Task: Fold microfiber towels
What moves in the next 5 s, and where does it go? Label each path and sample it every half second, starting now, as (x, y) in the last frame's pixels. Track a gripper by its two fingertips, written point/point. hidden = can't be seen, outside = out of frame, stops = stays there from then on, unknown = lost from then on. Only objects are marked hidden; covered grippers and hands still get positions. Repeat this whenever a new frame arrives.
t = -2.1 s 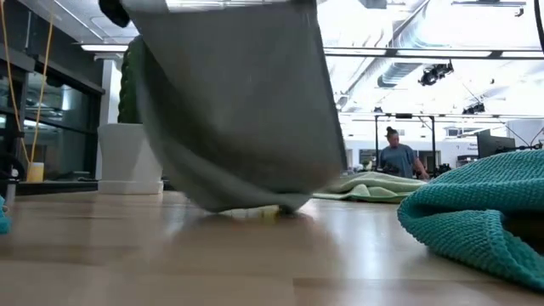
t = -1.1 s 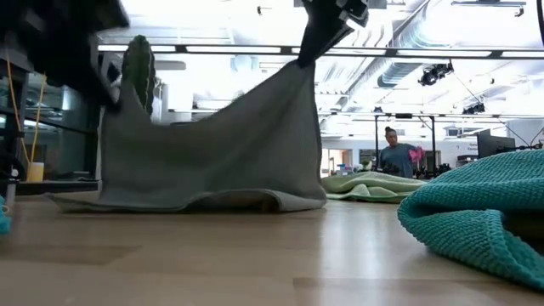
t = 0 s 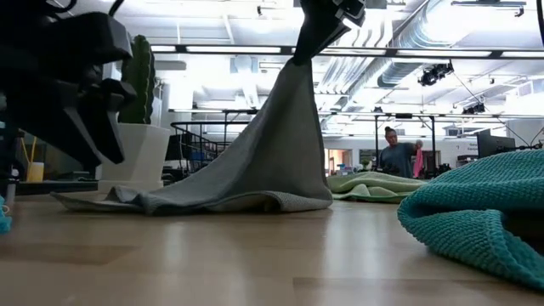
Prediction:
grey microfiber towel: (248, 165) (248, 165) (248, 165) (248, 165) (230, 128) (211, 91) (210, 68) (221, 55) (232, 41) (229, 51) (223, 66)
robot's left gripper: (119, 140)/(97, 141) (155, 150)/(131, 156) (167, 180)/(143, 193) (161, 190)/(160, 191) (171, 56)/(171, 56) outside outside outside outside outside outside
robot's right gripper: (298, 63)/(298, 63) (297, 63)/(297, 63) (296, 62)/(296, 62) (296, 62)/(296, 62) (295, 62)/(295, 62) outside (359, 4)/(359, 4) outside outside outside outside

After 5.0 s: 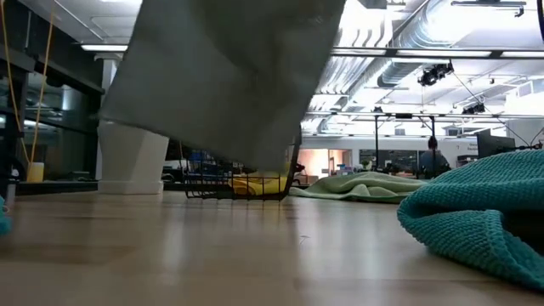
grey microfiber towel: (223, 66) (233, 81) (243, 96) (253, 110) (258, 105) (253, 129) (234, 168) (244, 176) (255, 184) (255, 192) (252, 196)
robot's left gripper: outside outside outside (148, 10)/(148, 10) (147, 10)/(147, 10) (97, 15)/(97, 15) outside (94, 124)/(94, 124) (144, 124)/(144, 124) (155, 150)/(155, 150) (158, 155)/(158, 156)
robot's right gripper: outside outside outside (362, 19)/(362, 19) (366, 1)/(366, 1) (404, 50)/(404, 50) (447, 109)/(447, 109) (385, 122)/(385, 122) (398, 167)/(398, 167) (380, 166)/(380, 166) (369, 167)/(369, 167)

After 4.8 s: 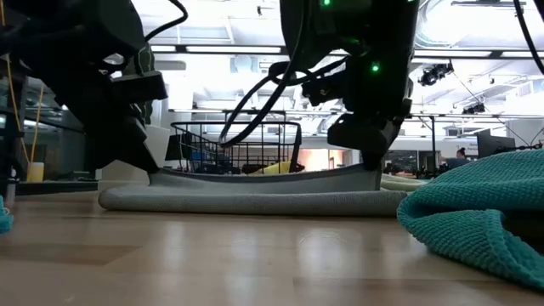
grey microfiber towel: (253, 196) (251, 196) (245, 195) (242, 194) (243, 196) stops
robot's left gripper: (156, 156)/(156, 156) (160, 155)/(160, 157) (169, 122)/(170, 130) (159, 131)/(159, 137) (180, 100)/(178, 100) (166, 134)/(160, 130) (152, 161)/(152, 161) (159, 167)/(159, 167) (152, 179)/(152, 179) (146, 185)/(146, 185) (135, 159)/(135, 159)
robot's right gripper: (372, 166)/(372, 166) (362, 165)/(363, 162) (360, 142)/(363, 125) (368, 136)/(369, 118) (382, 129)/(383, 111) (363, 141)/(366, 142) (345, 147)/(345, 148) (339, 149)/(340, 150) (357, 179)/(359, 180) (364, 181)/(366, 181) (360, 132)/(362, 132)

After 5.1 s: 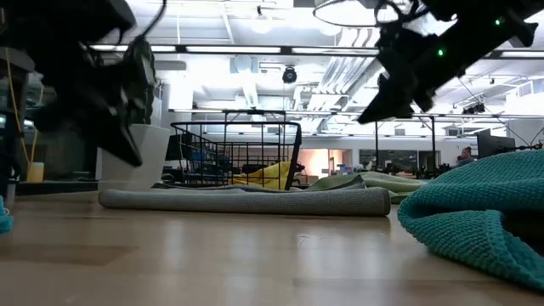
grey microfiber towel: (245, 200) (245, 200) (245, 199) (245, 199) (245, 199) (246, 199) (246, 199) (240, 195) (233, 188) (240, 187) (242, 191)
robot's left gripper: (139, 149)/(139, 149) (119, 137)/(116, 137) (119, 182)/(90, 190) (113, 188)/(95, 193) (111, 191)/(110, 192) (107, 192)/(107, 192) (105, 193)/(105, 193) (76, 187)/(76, 187) (82, 130)/(82, 130) (110, 147)/(110, 147) (116, 175)/(115, 175)
robot's right gripper: (357, 121)/(358, 122) (333, 87)/(334, 88) (333, 89)/(334, 90) (332, 87)/(333, 89) (334, 74)/(333, 78) (363, 186)/(352, 179) (387, 216)/(375, 206) (392, 215)/(391, 215) (383, 163)/(383, 163) (365, 166)/(365, 166) (359, 172)/(359, 172)

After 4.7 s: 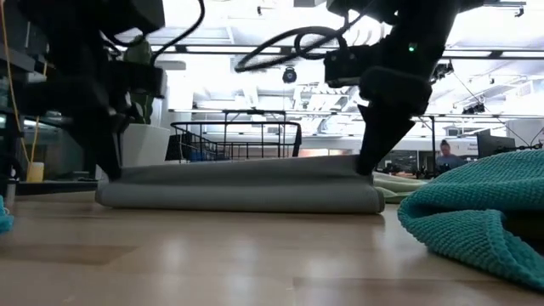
grey microfiber towel: (243, 187) (242, 193) (241, 196) (241, 196) (245, 196) (253, 197) (253, 197) (266, 197) (281, 197) (296, 196) (317, 194)
robot's left gripper: (114, 161)/(114, 161) (124, 170)/(122, 173) (155, 131)/(149, 135) (155, 148)/(146, 148) (146, 167)/(139, 171) (153, 157)/(146, 160) (153, 144)/(146, 146) (147, 149)/(140, 151) (137, 156)/(129, 161) (136, 153)/(130, 157) (186, 144)/(181, 145)
robot's right gripper: (364, 173)/(364, 173) (356, 171)/(357, 170) (356, 164)/(357, 156) (327, 172)/(329, 168) (331, 197)/(333, 192) (349, 135)/(350, 135) (396, 170)/(410, 177) (368, 191)/(386, 208) (355, 199)/(372, 214) (390, 208)/(390, 208) (426, 178)/(426, 178)

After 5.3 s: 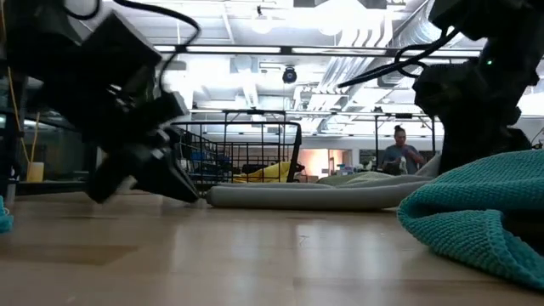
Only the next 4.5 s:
grey microfiber towel: (330, 193) (335, 180) (322, 176) (307, 185) (297, 178) (296, 182) (295, 186) (293, 188) (290, 191) (275, 194)
robot's left gripper: (198, 184)/(198, 185) (228, 196)/(228, 196) (227, 198)/(227, 198) (227, 198)/(227, 198) (229, 197)/(229, 197) (230, 196)/(230, 196) (227, 190)/(227, 190) (232, 130)/(232, 130) (276, 140)/(276, 140) (252, 183)/(252, 183)
robot's right gripper: (445, 178)/(445, 178) (420, 130)/(420, 130) (339, 125)/(339, 125) (290, 157)/(290, 157) (275, 140)/(275, 140) (256, 131)/(265, 146) (273, 98)/(283, 113) (303, 174)/(314, 174) (296, 188)/(307, 187) (300, 193)/(310, 191)

